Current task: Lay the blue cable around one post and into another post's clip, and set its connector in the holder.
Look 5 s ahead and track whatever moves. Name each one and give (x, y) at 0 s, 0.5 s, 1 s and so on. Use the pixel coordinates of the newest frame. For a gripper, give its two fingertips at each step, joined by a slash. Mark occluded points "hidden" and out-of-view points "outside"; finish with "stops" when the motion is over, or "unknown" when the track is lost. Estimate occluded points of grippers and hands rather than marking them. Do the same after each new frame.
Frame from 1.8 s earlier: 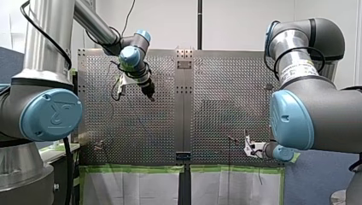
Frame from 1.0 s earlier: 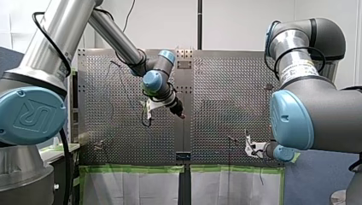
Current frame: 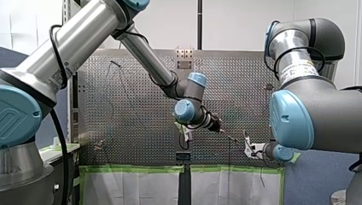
left gripper: (221, 133)/(223, 131) (217, 145)/(218, 141) (212, 157)/(213, 150) (209, 166)/(209, 157) (214, 163)/(213, 152) (217, 164)/(215, 155) (219, 159)/(218, 151) (221, 155)/(220, 147) (221, 155)/(221, 149) stops

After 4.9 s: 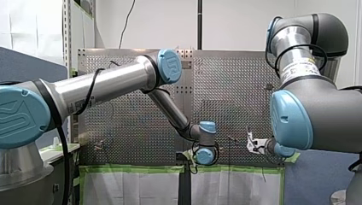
blue cable with connector: (158, 133) (159, 132) (160, 131) (161, 130) (161, 130) (161, 130) (161, 130) (162, 129) stops
left gripper: (221, 152)/(221, 147) (220, 153)/(219, 148) (221, 153)/(220, 148) (222, 153)/(221, 146) (222, 151)/(220, 142) (218, 148)/(217, 139) (217, 145)/(216, 136) (218, 147)/(216, 139) (216, 147)/(215, 139) (216, 146)/(214, 138) (217, 141)/(215, 132)
right gripper: (259, 142)/(259, 139) (263, 140)/(263, 138) (267, 139)/(267, 137) stops

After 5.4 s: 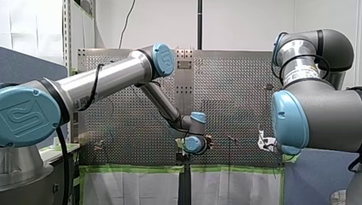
left gripper: (212, 145)/(210, 136) (208, 148)/(208, 141) (215, 151)/(215, 141) (219, 148)/(220, 139) (219, 147)/(219, 137) (218, 145)/(218, 135) (218, 142)/(219, 132) (218, 140)/(219, 130) (215, 143)/(216, 133) (209, 140)/(210, 130) (191, 123)/(191, 114)
right gripper: (268, 141)/(268, 139) (268, 141)/(268, 139) (268, 142)/(268, 139) (268, 142)/(268, 139) (268, 142)/(268, 139) (268, 142)/(268, 139) (267, 139)/(267, 137) (267, 135)/(267, 133) (267, 127)/(267, 125) (269, 115)/(269, 113) (269, 119)/(269, 117)

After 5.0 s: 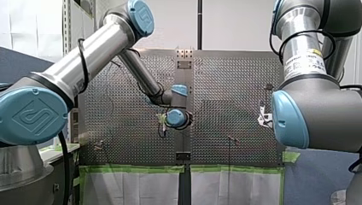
left gripper: (191, 123)/(191, 114) (177, 115)/(177, 107) (163, 108)/(163, 100) (149, 101)/(149, 93) (135, 97)/(135, 89) (124, 92)/(124, 85) (115, 90)/(115, 82) (109, 92)/(109, 84) (110, 91)/(110, 82) (108, 87)/(108, 79) (108, 89)/(108, 86)

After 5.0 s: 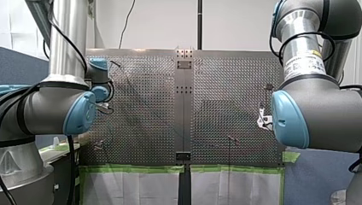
blue cable with connector: (164, 121) (164, 120) (164, 120) (165, 118) (168, 107) stops
left gripper: (108, 89)/(108, 86) (108, 93)/(108, 90) (108, 97)/(108, 94) (107, 100)/(107, 97) stops
right gripper: (268, 122)/(268, 119) (267, 120)/(267, 117) (266, 117)/(266, 115) (266, 113)/(266, 110) (266, 98)/(266, 96) (268, 90)/(268, 88) stops

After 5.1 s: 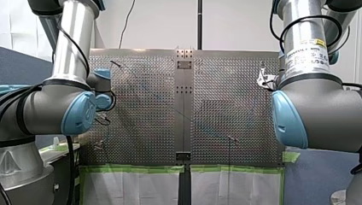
left gripper: (108, 100)/(108, 97) (108, 100)/(108, 97) (108, 100)/(108, 97) (108, 100)/(108, 97) (108, 100)/(108, 97) (108, 100)/(108, 97) (108, 100)/(108, 97) (109, 100)/(109, 96) (111, 101)/(111, 94) (112, 98)/(112, 89) (110, 95)/(110, 87)

